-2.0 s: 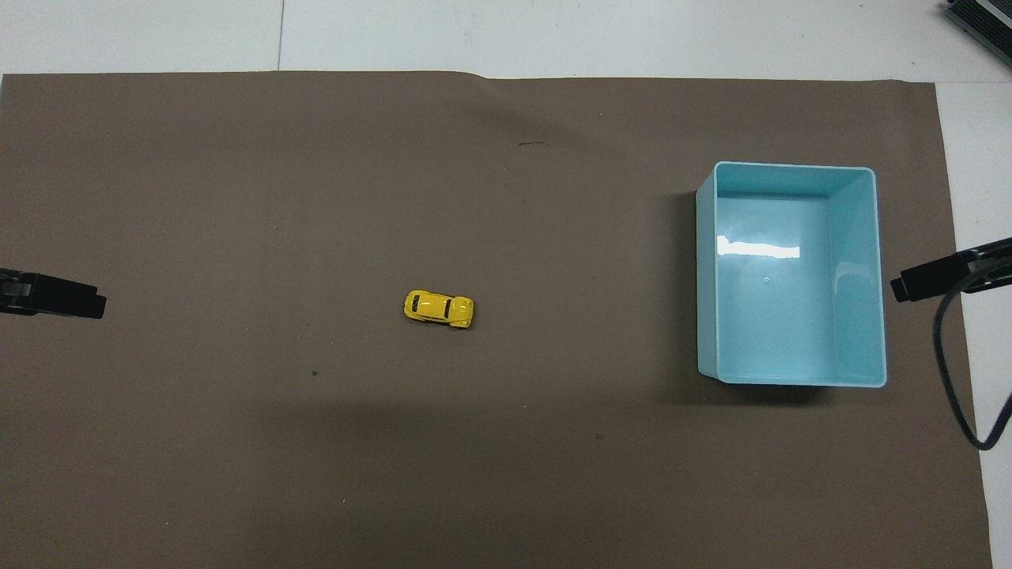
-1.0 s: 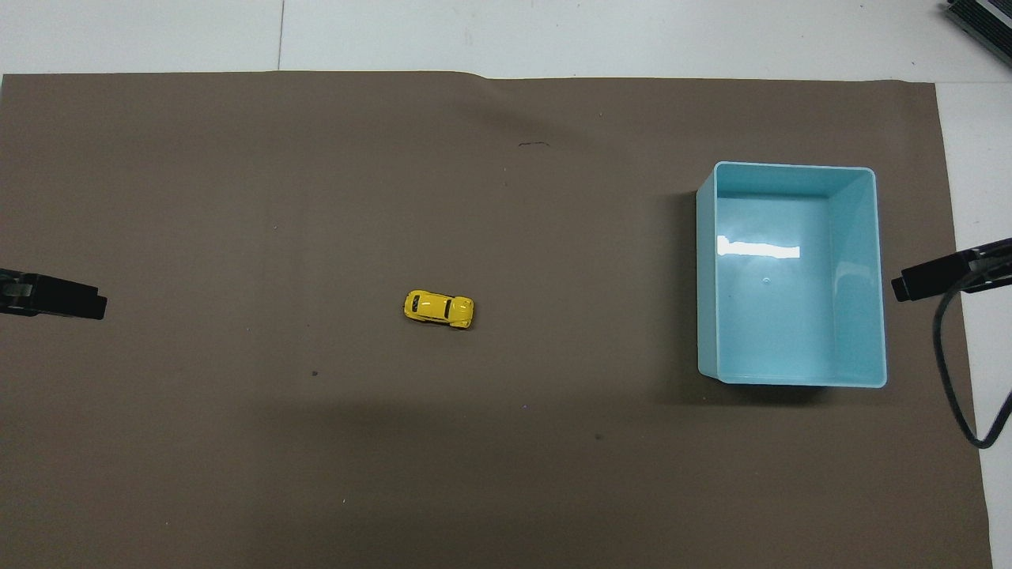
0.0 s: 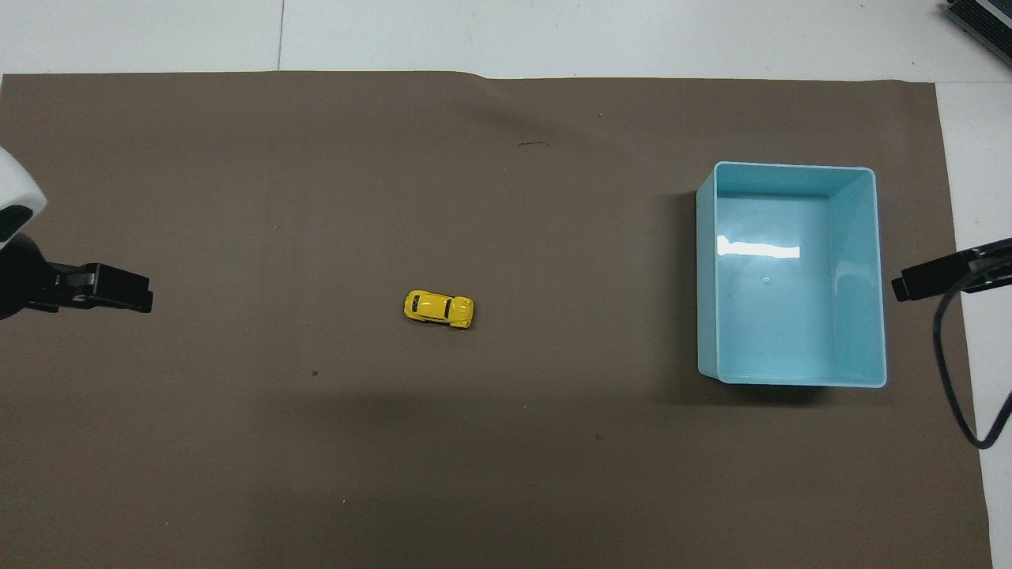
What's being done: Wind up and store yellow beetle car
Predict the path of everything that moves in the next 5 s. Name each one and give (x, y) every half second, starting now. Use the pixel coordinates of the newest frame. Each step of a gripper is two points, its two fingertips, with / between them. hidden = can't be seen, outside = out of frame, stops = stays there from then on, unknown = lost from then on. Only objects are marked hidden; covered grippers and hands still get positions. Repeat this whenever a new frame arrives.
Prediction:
robot's left gripper: (172, 291)/(84, 300) (206, 273)/(125, 298) (251, 258)/(184, 304) (259, 233)/(223, 303) (321, 236)/(312, 305) (391, 256)/(395, 316) (425, 278)/(430, 335) (435, 282)/(440, 336) (432, 281)/(437, 331) (432, 291)/(435, 318) (423, 286)/(428, 313)

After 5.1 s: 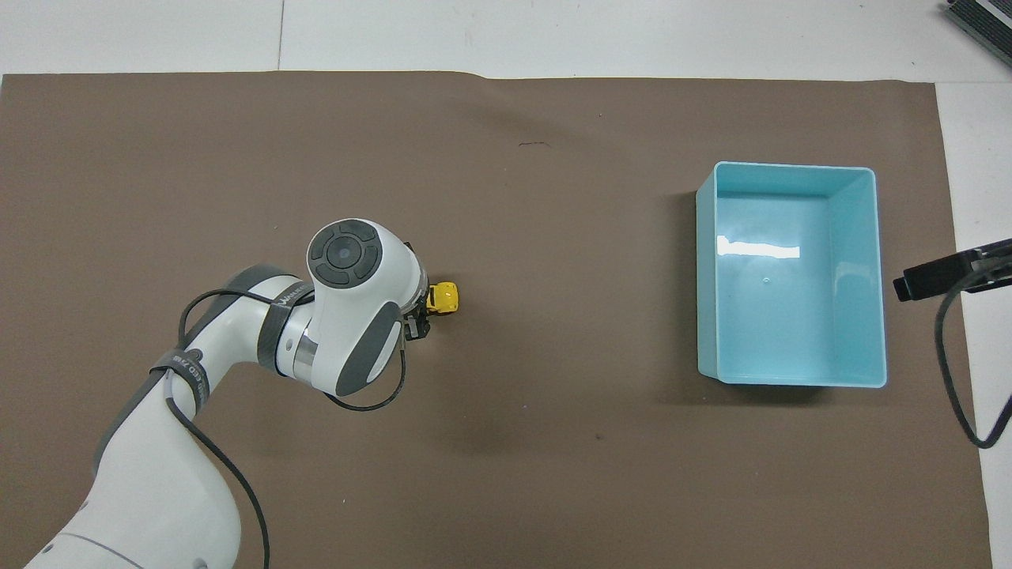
yellow beetle toy car: (424, 297) (389, 291) (367, 289) (360, 289) (396, 287) (528, 276) (656, 263) stops
robot's left gripper: (418, 284)/(423, 311) (385, 277)/(391, 304) (361, 276)/(365, 302) (353, 275)/(357, 302) (341, 262)/(348, 308) (331, 250)/(340, 307) (324, 233)/(326, 294) (264, 211)/(245, 281) (233, 224)/(184, 286) (188, 250)/(112, 281) (132, 270)/(48, 271)
robot's right gripper: (991, 272)/(905, 289) (991, 272)/(905, 289) (991, 272)/(905, 289) (992, 272)/(905, 289) (992, 272)/(905, 289) (992, 272)/(905, 289) (992, 272)/(905, 289) (991, 272)/(905, 289) (977, 263)/(896, 290) (940, 241)/(877, 297) (908, 231)/(866, 306)

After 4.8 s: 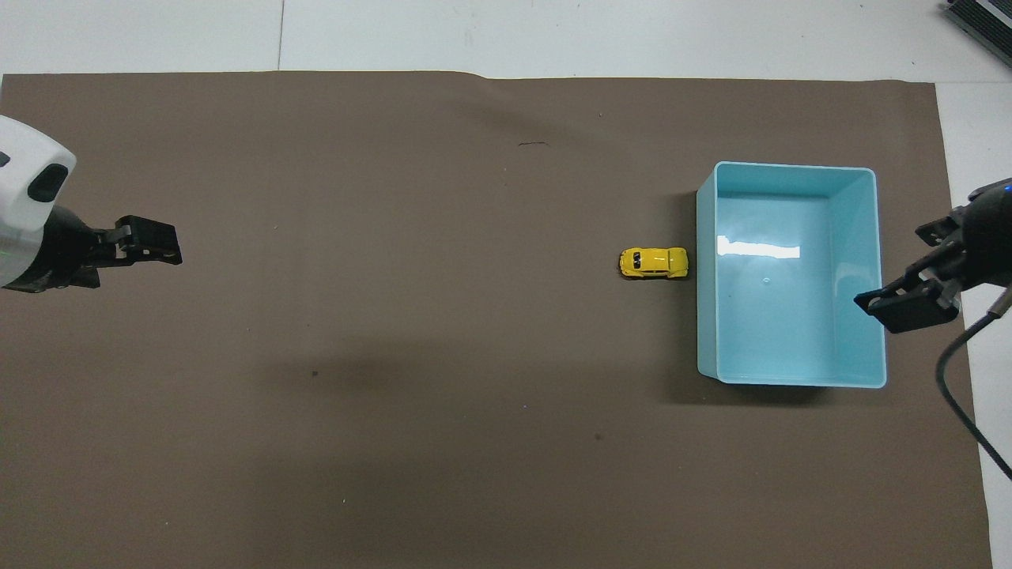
robot's left gripper: (156, 259)/(75, 271) (94, 279)/outside (88, 282)/outside (94, 284)/outside (102, 285)/(7, 275) (108, 290)/(13, 280) (99, 291)/(7, 285) (100, 298)/(9, 293) stops
robot's right gripper: (918, 237)/(866, 305) (899, 223)/(866, 304) (843, 206)/(827, 287) (785, 197)/(782, 272) (732, 191)/(732, 261) (703, 186)/(707, 251) (671, 195)/(675, 256) (654, 208)/(659, 265) (652, 219)/(658, 275) (647, 228)/(653, 282) (644, 240)/(649, 281)

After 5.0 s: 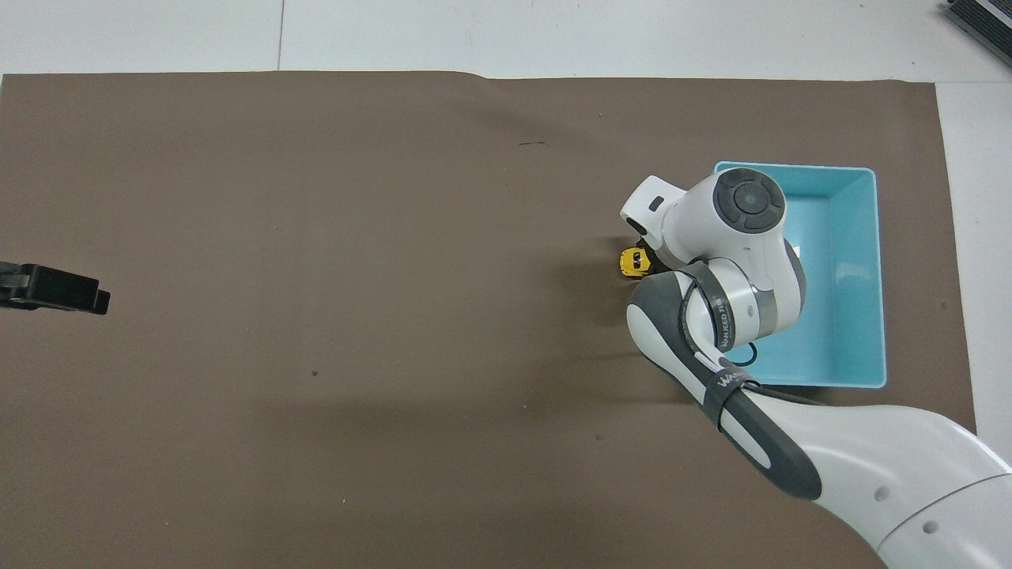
yellow beetle toy car: (653, 262) (647, 253) (639, 240) (636, 221) (638, 226) (682, 230) (764, 251) (782, 278) (788, 290) stops
robot's right gripper: (644, 240)/(649, 281) (636, 238)/(640, 265) (628, 224)/(630, 253) (626, 204)/(627, 235) (637, 208)/(637, 242) (706, 215)/(707, 248) (753, 232)/(756, 264) (773, 261)/(776, 293) (778, 272)/(782, 302) (782, 274)/(785, 304) (774, 276)/(776, 305)

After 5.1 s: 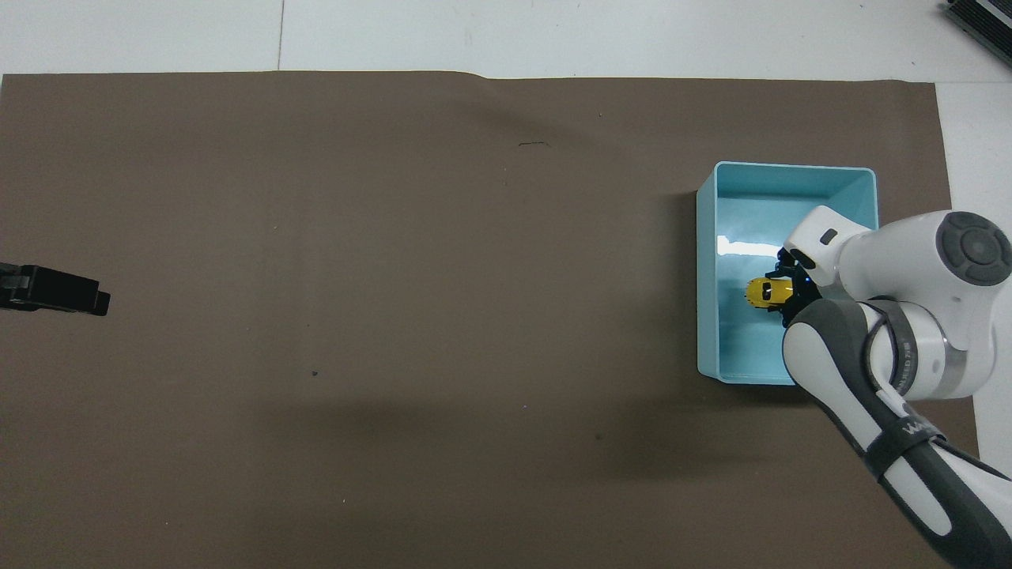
robot's right gripper: (772, 276)/(775, 306) (764, 278)/(767, 306) (758, 281)/(761, 309) (757, 280)/(760, 311) (759, 269)/(765, 322) (766, 257)/(771, 312) (778, 240)/(784, 297) (792, 221)/(799, 281) (805, 206)/(812, 270) (809, 199)/(807, 269) (826, 202)/(813, 272)

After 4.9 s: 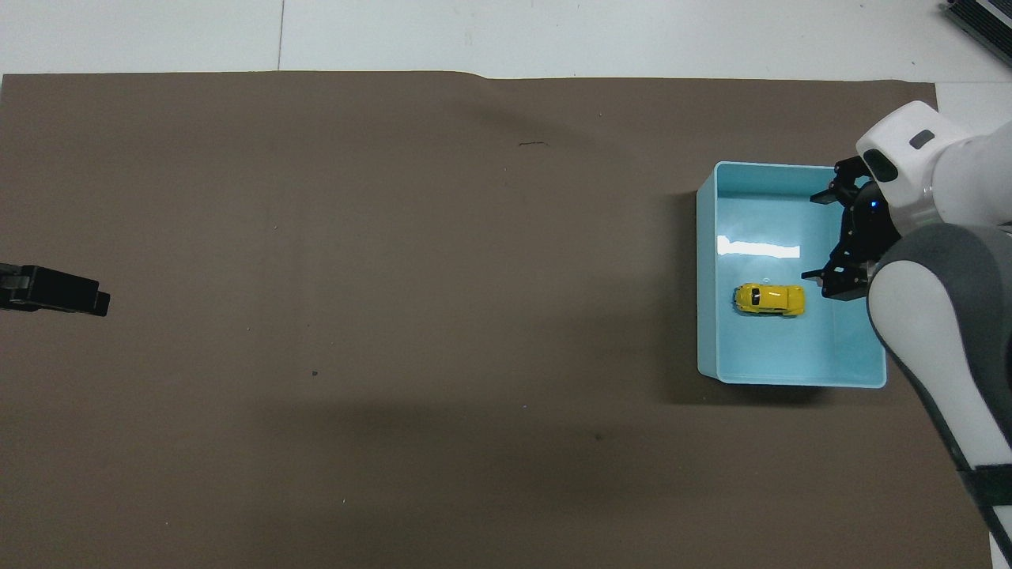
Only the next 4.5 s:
robot's right gripper: (816, 203)/(809, 273) (847, 211)/(822, 280) (886, 220)/(847, 287) (910, 236)/(848, 286) (942, 257)/(864, 284) (947, 274)/(862, 279) (967, 282)/(880, 276) stops

